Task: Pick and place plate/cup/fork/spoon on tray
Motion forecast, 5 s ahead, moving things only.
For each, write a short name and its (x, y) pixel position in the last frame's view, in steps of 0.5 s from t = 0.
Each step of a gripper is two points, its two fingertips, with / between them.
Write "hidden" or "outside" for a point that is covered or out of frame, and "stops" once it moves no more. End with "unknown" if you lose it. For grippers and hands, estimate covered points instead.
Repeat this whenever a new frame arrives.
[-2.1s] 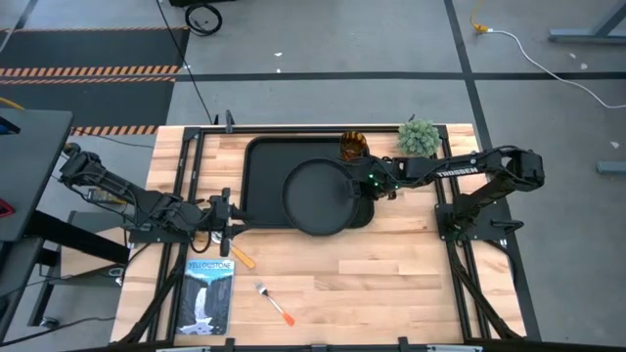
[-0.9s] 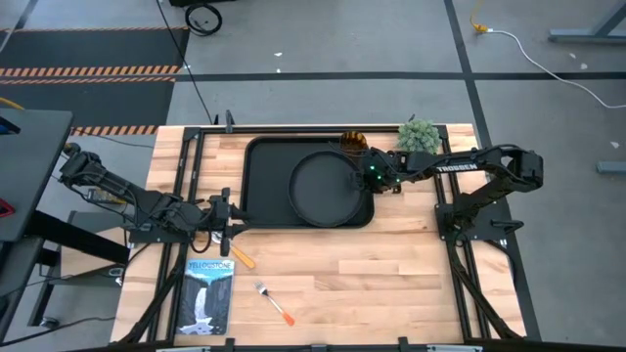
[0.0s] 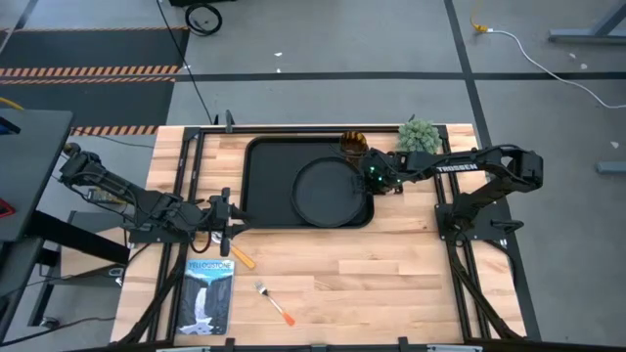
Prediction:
robot's left gripper: (258, 219)/(258, 225) (257, 224)/(257, 230) (258, 223)/(257, 229) (258, 217)/(258, 223) (259, 220)/(259, 226) (257, 214)/(259, 219) (260, 250)/(263, 252) (268, 276)/(272, 278) (251, 287)/(258, 292) (243, 281)/(247, 285) (251, 286)/(252, 287)
robot's right gripper: (362, 194)/(364, 194) (369, 199)/(371, 199) (365, 198)/(367, 198) (360, 200)/(366, 199) (356, 208)/(361, 204) (334, 221)/(337, 214) (332, 222)/(333, 213) (336, 235)/(336, 226) (336, 251)/(334, 242) (335, 254)/(333, 245) (336, 256)/(333, 247)

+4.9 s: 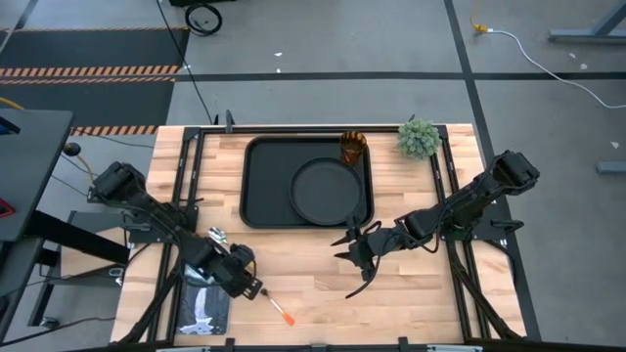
fork with orange handle: (275, 304) (275, 304) (275, 304) (275, 304) (275, 304) (275, 304) (276, 303) (280, 301) (281, 275) (284, 233) (283, 201)
robot's left gripper: (250, 286)/(251, 287) (248, 283)/(254, 288) (254, 283)/(259, 287) (254, 282)/(260, 286) (253, 282)/(259, 286) (254, 281)/(260, 285) (255, 282)/(259, 285) (258, 283)/(259, 283) (263, 258)/(263, 258) (269, 213)/(270, 213) (266, 179)/(266, 179)
robot's right gripper: (335, 255)/(333, 246) (336, 259)/(333, 250) (335, 260)/(332, 250) (335, 260)/(332, 250) (335, 260)/(332, 250) (335, 260)/(332, 250) (335, 260)/(332, 250) (335, 260)/(332, 250) (333, 256)/(331, 247) (327, 238)/(326, 229) (323, 211)/(323, 202)

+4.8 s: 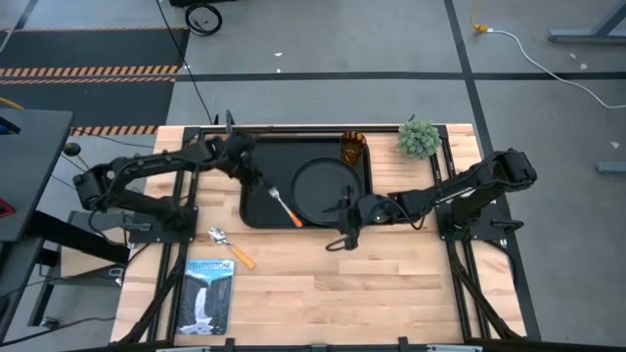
fork with orange handle: (286, 207) (278, 191) (272, 181) (280, 188) (288, 194) stops
robot's left gripper: (271, 187)/(271, 187) (265, 168)/(265, 168) (268, 157)/(268, 158) (277, 165)/(277, 165) (287, 169)/(287, 169) (290, 166)/(290, 167) (292, 165)/(292, 168) (276, 178)/(277, 183) (254, 210)/(255, 215) (234, 220)/(235, 222) (238, 230)/(238, 236)
robot's right gripper: (323, 222)/(323, 213) (320, 203)/(321, 194) (319, 205)/(321, 196) (319, 205)/(321, 196) (319, 204)/(320, 195) (319, 205)/(320, 196) (319, 205)/(320, 196) (319, 205)/(320, 196) (318, 209)/(319, 200) stops

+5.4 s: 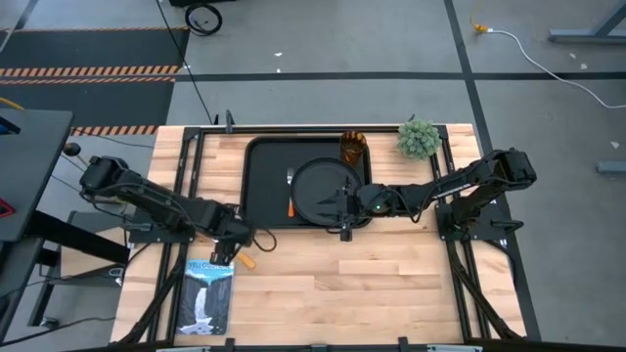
spoon with yellow-orange handle: (232, 247) hidden hidden hidden hidden hidden (266, 193) (274, 188) (276, 192) stops
robot's left gripper: (237, 235)/(234, 246) (233, 239)/(229, 249) (232, 242)/(227, 251) (229, 247)/(228, 249) (236, 238)/(234, 240) (246, 203)/(244, 204) (271, 182)/(269, 182) (278, 180)/(276, 181) (278, 186)/(277, 186) stops

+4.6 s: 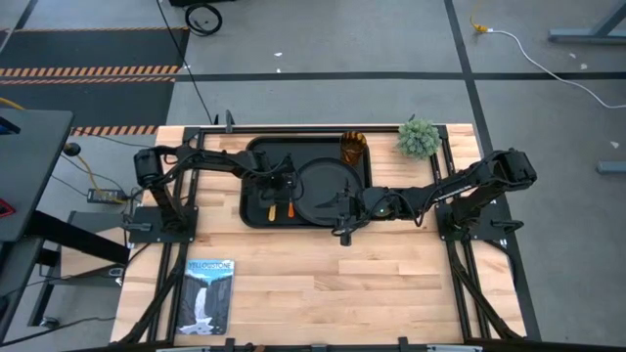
robot's left gripper: (280, 189)/(275, 190) (281, 186)/(276, 187) (283, 184)/(279, 186) (280, 193)/(279, 197) (275, 171)/(275, 173) (256, 179)/(256, 180) (245, 197)/(245, 198) (245, 208)/(245, 208) (238, 222)/(238, 222) stops
robot's right gripper: (316, 217)/(316, 208) (316, 217)/(316, 208) (323, 211)/(323, 202) (342, 204)/(343, 194) (362, 197)/(362, 190) (383, 193)/(383, 188) (389, 176)/(390, 172) stops

